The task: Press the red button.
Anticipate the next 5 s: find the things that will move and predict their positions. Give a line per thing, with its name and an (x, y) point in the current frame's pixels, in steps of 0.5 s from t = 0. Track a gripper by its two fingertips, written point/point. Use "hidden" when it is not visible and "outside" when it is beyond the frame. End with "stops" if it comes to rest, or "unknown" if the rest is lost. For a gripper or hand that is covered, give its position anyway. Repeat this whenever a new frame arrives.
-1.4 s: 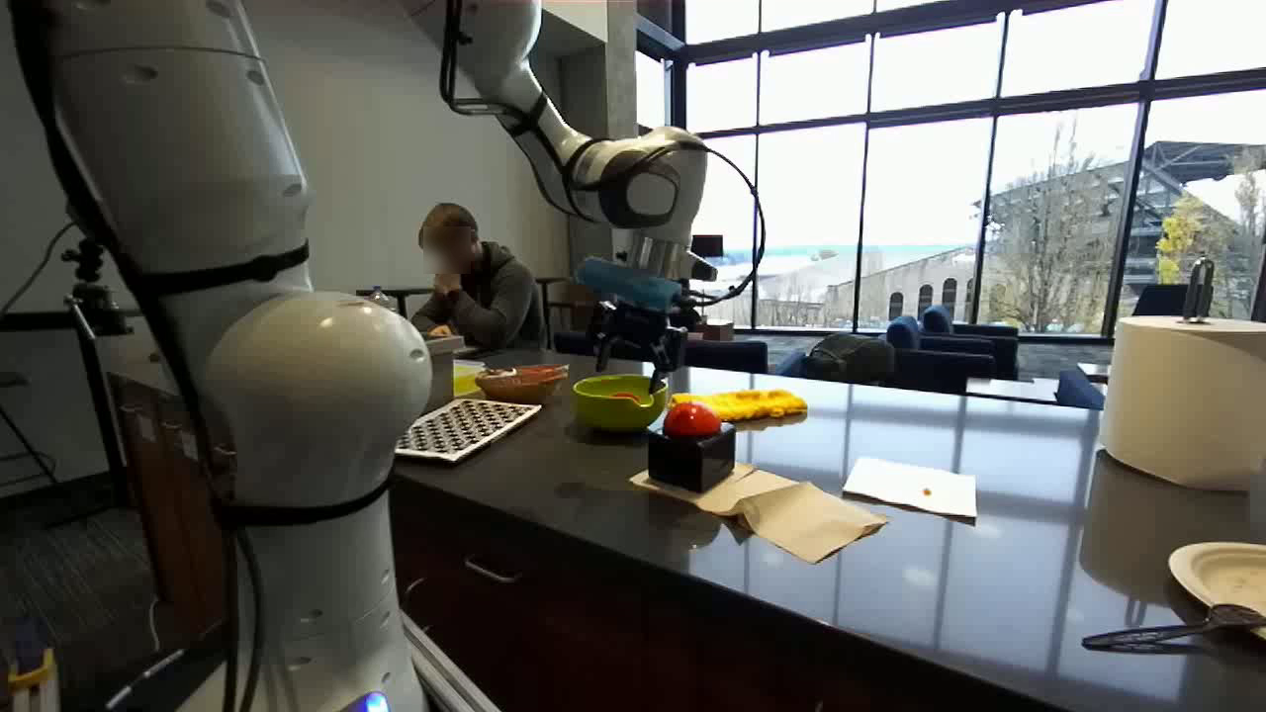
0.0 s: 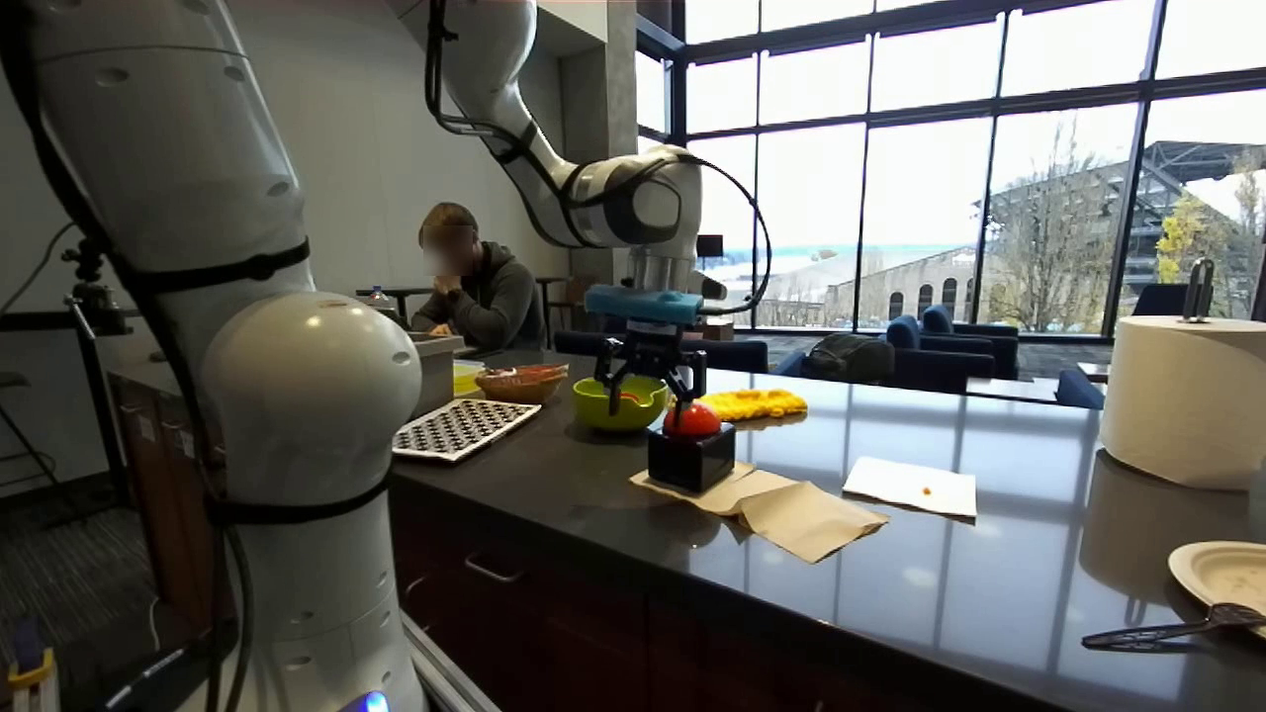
black robot gripper: (613, 413)/(677, 429) (643, 423)/(703, 437) (643, 411)/(703, 425) (629, 392)/(689, 405) (618, 378)/(673, 390) (631, 384)/(657, 391) (657, 386)/(664, 389) (676, 385)/(682, 387) (685, 392)/(690, 395) (689, 401)/(693, 405) (690, 403)/(694, 407)

